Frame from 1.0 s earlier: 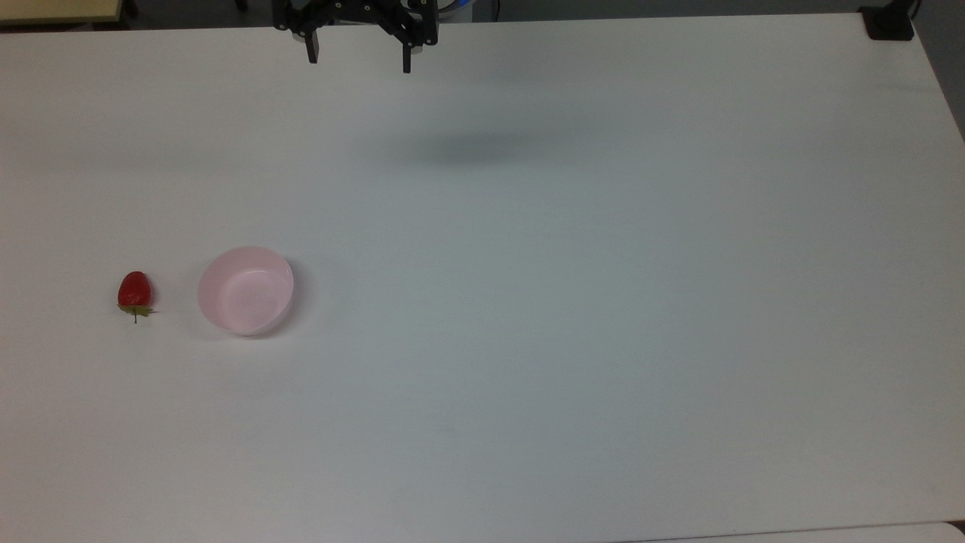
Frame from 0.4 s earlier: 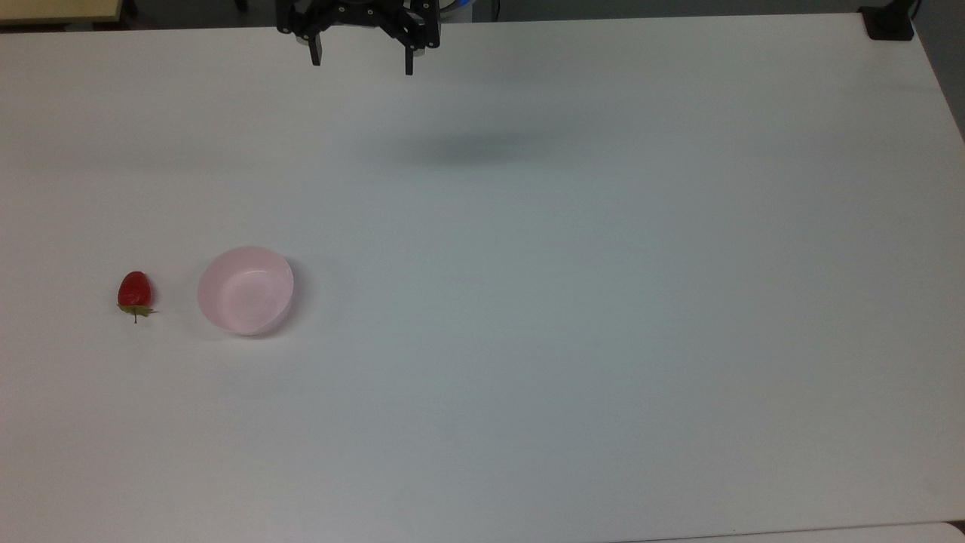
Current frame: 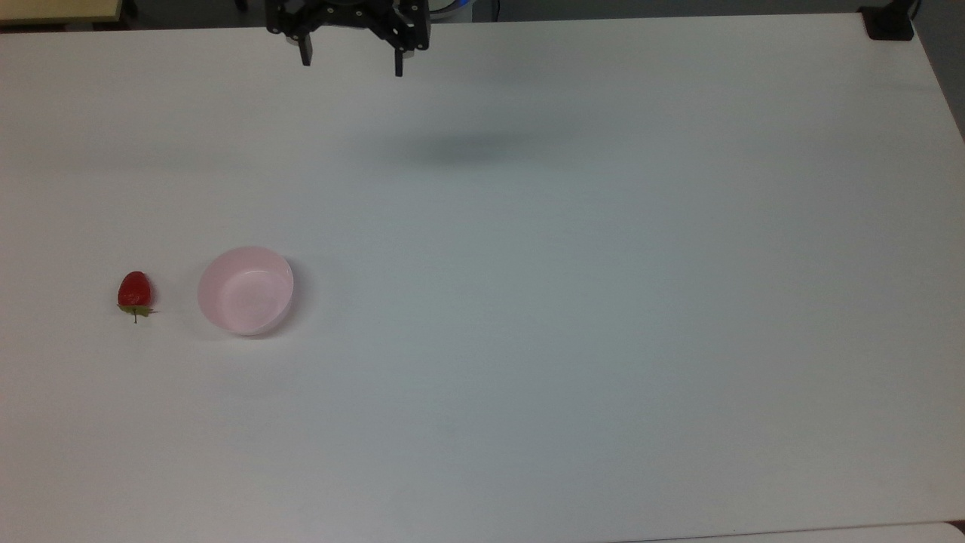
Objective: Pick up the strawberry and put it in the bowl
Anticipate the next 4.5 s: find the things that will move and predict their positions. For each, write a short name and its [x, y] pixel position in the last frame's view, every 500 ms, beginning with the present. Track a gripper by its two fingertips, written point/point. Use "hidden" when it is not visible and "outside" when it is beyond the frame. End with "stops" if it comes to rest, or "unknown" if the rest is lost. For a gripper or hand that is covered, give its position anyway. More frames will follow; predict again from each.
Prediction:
red strawberry: [136, 294] [136, 294] [136, 294] [136, 294] [136, 294] [135, 294] [123, 295] [141, 279] [241, 291] [269, 297]
gripper: [312, 59]/[395, 68] [240, 81]/[322, 95] [179, 164]/[254, 182] [123, 212]/[194, 235] [96, 245]/[156, 270] [108, 272]/[159, 294] [119, 288]/[144, 299] [114, 273]/[141, 284] [226, 278]/[267, 287] [270, 193]/[345, 202]

